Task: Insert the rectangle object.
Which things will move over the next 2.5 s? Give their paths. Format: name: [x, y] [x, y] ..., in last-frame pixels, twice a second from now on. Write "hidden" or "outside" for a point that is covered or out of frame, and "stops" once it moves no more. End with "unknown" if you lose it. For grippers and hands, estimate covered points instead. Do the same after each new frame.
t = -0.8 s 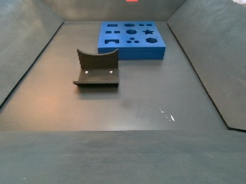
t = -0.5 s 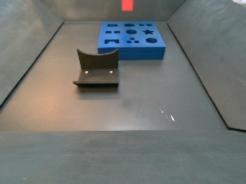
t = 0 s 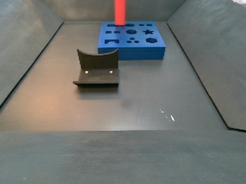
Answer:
red rectangular peg: [120, 12] [117, 12] [114, 13] [112, 13] [110, 13] [113, 13]

